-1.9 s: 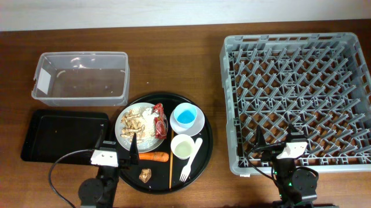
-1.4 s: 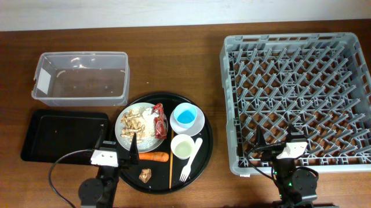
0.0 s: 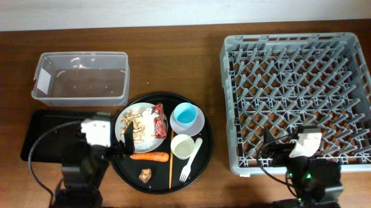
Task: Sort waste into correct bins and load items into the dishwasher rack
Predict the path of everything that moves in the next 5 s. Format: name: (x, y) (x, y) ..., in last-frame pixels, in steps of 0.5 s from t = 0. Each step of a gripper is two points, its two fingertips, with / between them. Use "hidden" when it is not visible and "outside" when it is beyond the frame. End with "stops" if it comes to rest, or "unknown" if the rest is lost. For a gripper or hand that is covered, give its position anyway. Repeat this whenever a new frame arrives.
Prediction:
crumpled white tissue: (149, 115) (149, 115) (149, 115) hidden hidden (148, 107) hidden (93, 94) stops
robot's left gripper: (98, 120)/(131, 124) (103, 115)/(135, 119) (119, 109)/(146, 111) (141, 113)/(160, 115) (146, 116)/(155, 117) (145, 107)/(151, 108) (101, 75)/(110, 75) (111, 81)/(129, 80) (149, 109)/(167, 109) (152, 119)/(163, 120) (156, 119)/(156, 119)
robot's right gripper: (266, 128)/(298, 127) (261, 132)/(294, 128) (258, 131)/(289, 128) (257, 131)/(288, 128) (257, 132)/(288, 128) (257, 132)/(288, 129) stops

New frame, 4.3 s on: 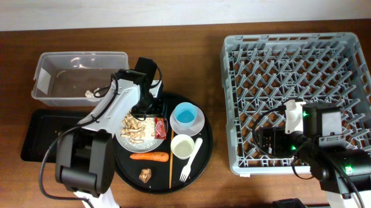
red wrapper: (160, 121) (157, 123) (151, 112) (128, 98) (105, 84) (100, 81) stops
blue cup: (185, 115) (185, 115) (185, 115) (185, 115) (185, 115) (185, 115) (185, 115) (186, 117) (203, 88) (216, 95) (224, 100)
robot's left gripper: (149, 116)/(166, 116) (157, 122)/(157, 122) (148, 106)/(148, 106) (99, 74)/(104, 73) (114, 75)/(137, 70) (162, 104)/(178, 106) (174, 113)/(180, 114) (176, 114)/(176, 114) (192, 84)/(192, 84) (202, 87)/(202, 87) (214, 95)/(214, 95)
robot's right gripper: (257, 134)/(288, 131) (257, 134)/(288, 131) (257, 135)/(288, 132) (257, 135)/(288, 132) (257, 135)/(288, 132) (257, 136)/(288, 133) (257, 137)/(288, 134) (257, 138)/(288, 135) (254, 121)/(284, 115) (226, 123)/(243, 99) (223, 118)/(238, 94)

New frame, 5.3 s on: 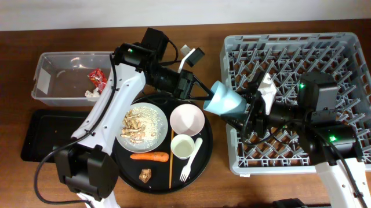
blue cup: (225, 101) (223, 100) (272, 113) (321, 125) (349, 133) (346, 132) (346, 132) (346, 132) (346, 132) hidden hidden
white cup: (183, 146) (183, 146) (183, 146) (183, 146) (183, 146) (183, 146) (183, 146) (184, 116) (185, 86) (202, 89) (216, 100)
robot's left gripper: (215, 96)/(215, 96) (210, 98)/(213, 98) (123, 93)/(130, 92) (87, 95)/(96, 93) (87, 96)/(96, 94) (91, 96)/(102, 94) (148, 123)/(160, 124) (171, 146)/(174, 146) (165, 88)/(165, 88) (191, 83)/(191, 83) (206, 95)/(206, 95)
robot's right gripper: (223, 116)/(233, 96) (225, 114)/(232, 101) (259, 113)/(275, 111) (336, 118)/(352, 129) (341, 125)/(356, 139) (323, 103)/(344, 125) (270, 113)/(299, 114) (270, 114)/(298, 114) (268, 111)/(295, 110) (240, 121)/(246, 98) (231, 119)/(231, 88)

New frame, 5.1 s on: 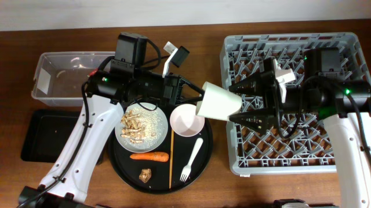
white cup: (219, 102) (217, 103) (212, 107) (258, 111) (303, 114) (314, 118) (311, 119) stops
pink bowl: (187, 120) (187, 120) (187, 120) (187, 120) (187, 120) (187, 120) (187, 120) (187, 120) (187, 120) (192, 116) (197, 112)
robot's left gripper: (207, 96)/(207, 96) (206, 96)/(206, 96) (208, 93)/(209, 96) (157, 101)/(167, 101) (152, 101)/(163, 102) (152, 102)/(162, 102) (150, 102)/(163, 103) (136, 107)/(150, 107) (105, 114)/(120, 112) stops
robot's right gripper: (231, 117)/(230, 89) (225, 118)/(223, 98) (222, 118)/(222, 103) (287, 93)/(302, 94) (319, 110)/(334, 117) (309, 107)/(337, 121) (298, 103)/(322, 117) (219, 104)/(240, 93) (194, 113)/(210, 107) (202, 119)/(203, 119) (263, 69)/(263, 69)

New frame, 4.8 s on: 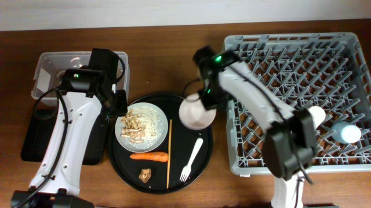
pink bowl: (197, 112) hidden (349, 62) (326, 67) (303, 71) (289, 73) hidden (289, 73) stops
robot's left gripper: (105, 114)/(120, 112) (105, 114)/(120, 112) (105, 114)/(120, 112) (105, 113)/(120, 111) (105, 112)/(120, 110) (104, 113)/(121, 110) (103, 113)/(124, 110) (113, 115)/(133, 112) stops
robot's right gripper: (216, 105)/(216, 105) (329, 60)/(329, 60) (354, 70)/(354, 70) (321, 70)/(321, 70) (281, 84)/(307, 86) (296, 72)/(330, 83) (251, 88)/(283, 91) (210, 121)/(240, 115) (175, 164)/(205, 163) (171, 170)/(198, 173) (173, 167)/(195, 171)

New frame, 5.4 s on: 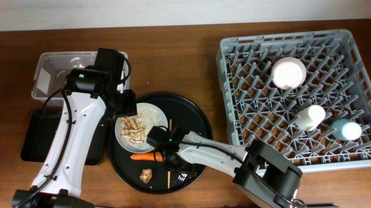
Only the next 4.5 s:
white plastic fork: (189, 160) (188, 159) (187, 157) (233, 122) (239, 116) (237, 118) stops
wooden chopstick: (170, 154) (171, 154) (172, 155) (172, 155) (172, 155) (172, 155) (172, 155) (173, 155) (177, 154) (188, 147)
robot's left gripper: (112, 114)/(132, 111) (112, 114)/(132, 111) (111, 114)/(131, 111) (110, 114)/(130, 112) (110, 115)/(130, 112) (109, 116)/(130, 113) (97, 116)/(117, 111) (87, 118)/(107, 112) stops
robot's right gripper: (175, 168)/(191, 171) (179, 169)/(187, 170) (184, 167)/(190, 168) (223, 129)/(230, 128) (240, 125)/(249, 123) (236, 128)/(254, 124) (194, 135)/(213, 130) (168, 145)/(186, 143) (175, 145)/(181, 145) (187, 143)/(187, 143)

